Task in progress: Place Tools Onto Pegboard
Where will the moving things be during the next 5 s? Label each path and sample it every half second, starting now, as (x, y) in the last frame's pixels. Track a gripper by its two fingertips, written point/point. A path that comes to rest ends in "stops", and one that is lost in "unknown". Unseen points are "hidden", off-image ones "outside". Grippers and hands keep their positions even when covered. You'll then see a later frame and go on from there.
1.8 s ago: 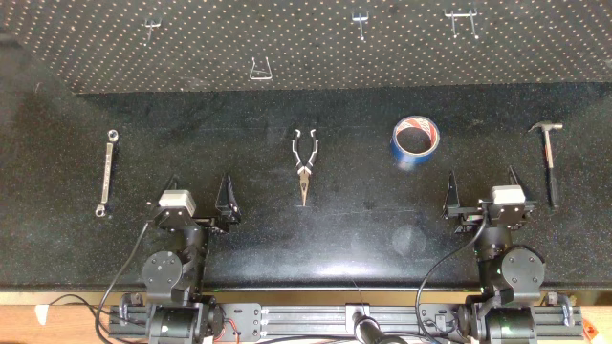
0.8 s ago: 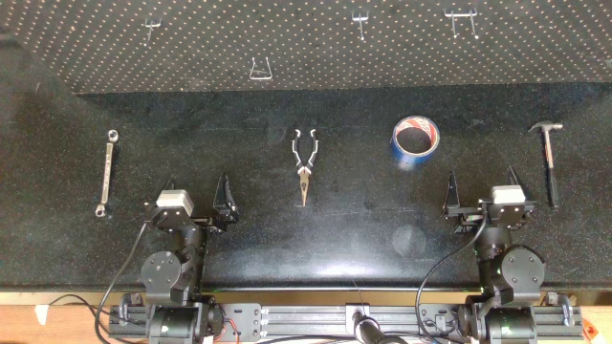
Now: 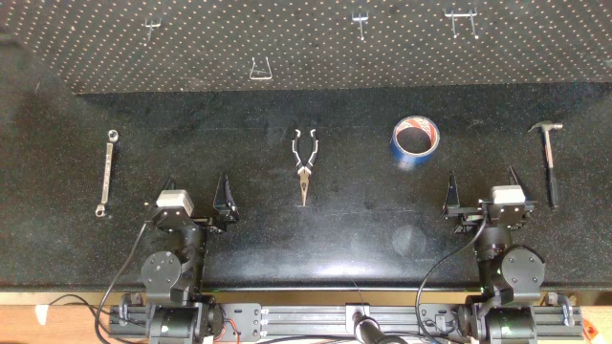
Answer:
robot's left gripper: (176, 176)/(224, 174) (176, 176)/(224, 174) (176, 176)/(224, 174) (176, 176)/(224, 174) (176, 176)/(224, 174) (173, 191)/(225, 195) (79, 215)/(139, 209) (63, 196)/(109, 190) (92, 173)/(136, 169) (97, 166)/(139, 165) (102, 168)/(124, 167)

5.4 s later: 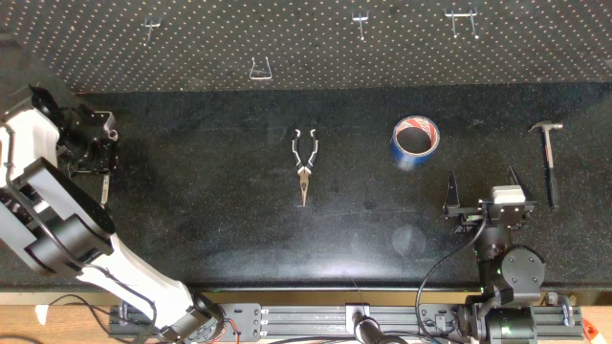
silver wrench: (107, 173) (108, 173) (84, 164) (85, 132) (154, 104) (161, 90) (159, 83) (166, 64) (168, 58) stops
robot's left gripper: (102, 169)/(121, 169) (109, 169)/(112, 169) (80, 148)/(82, 148) (100, 94)/(102, 94) (140, 98)/(141, 98) (160, 86)/(162, 86) (156, 81)/(157, 81) (127, 86)/(180, 80) (152, 139)/(202, 130) (273, 176)/(317, 171) (280, 151)/(323, 150)

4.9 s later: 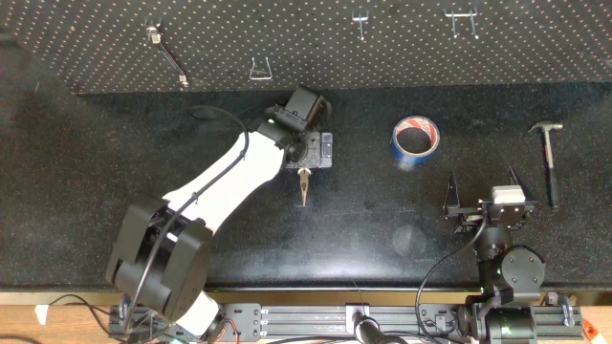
black and white pliers: (305, 165) (305, 165) (305, 165) (304, 165) (283, 160) (229, 104) (248, 47) (247, 58) (240, 70) stops
robot's left gripper: (280, 154)/(323, 153) (286, 151)/(319, 152) (293, 150)/(317, 150) (293, 150)/(316, 150) (284, 146)/(308, 146) (225, 75)/(254, 75) (235, 24)/(265, 26) (231, 27)/(282, 32) (177, 118)/(230, 120) (166, 172)/(217, 171) (176, 176)/(225, 174)

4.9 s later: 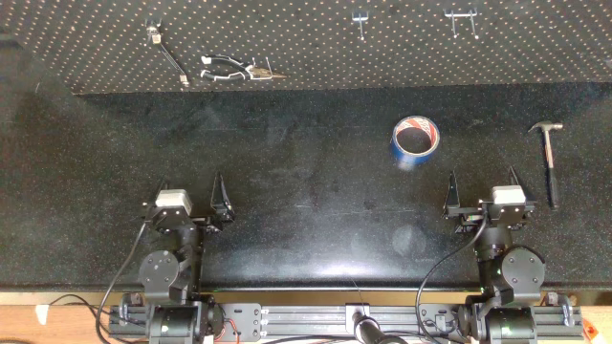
blue tape roll: (414, 140) (414, 140) (414, 140) (418, 112) (411, 63) (380, 47) (357, 35) stops
black-handled hammer: (549, 161) (549, 161) (549, 161) (549, 161) (549, 161) (549, 161) (549, 161) (549, 161) (544, 154) (517, 116) (491, 77)
robot's right gripper: (452, 168)/(507, 165) (452, 168)/(507, 165) (394, 115)/(438, 119) (392, 123)/(394, 123) (355, 65)/(357, 64) (328, 34)/(330, 33) (325, 43)/(341, 37) (438, 131)/(479, 130) (535, 184)/(585, 193) (542, 181)/(558, 183) (536, 75)/(538, 75)

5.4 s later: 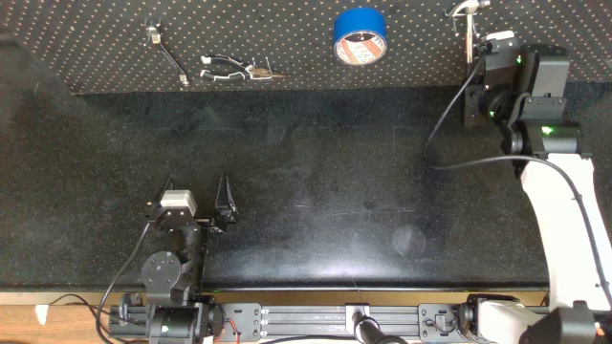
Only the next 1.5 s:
black-handled hammer: (470, 47) (457, 41) stops
robot's right gripper: (468, 76)/(469, 75) (442, 141)/(493, 133) (443, 170)/(496, 162) (445, 169)/(497, 163)

